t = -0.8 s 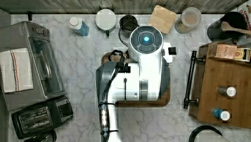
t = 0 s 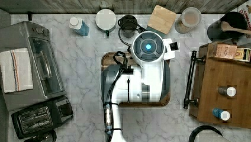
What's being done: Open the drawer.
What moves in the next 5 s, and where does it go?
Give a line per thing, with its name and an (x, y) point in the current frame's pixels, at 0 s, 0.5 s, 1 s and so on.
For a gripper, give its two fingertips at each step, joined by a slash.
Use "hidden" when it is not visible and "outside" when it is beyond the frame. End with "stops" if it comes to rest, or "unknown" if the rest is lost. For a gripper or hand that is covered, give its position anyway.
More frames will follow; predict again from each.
wooden drawer with black handle: (222, 84) (222, 84) (222, 84) (222, 84) (222, 84) (222, 84) (222, 84) (222, 84) (221, 84) (215, 83) (201, 81)
gripper: (154, 65)/(137, 55) (169, 67)/(151, 60) (196, 71)/(178, 64) (206, 76)/(188, 70) (200, 76)/(184, 70) (195, 79)/(178, 76) (193, 81)/(177, 77) (193, 78)/(177, 75) (191, 82)/(176, 77) (185, 80)/(170, 76) (170, 77)/(155, 75)

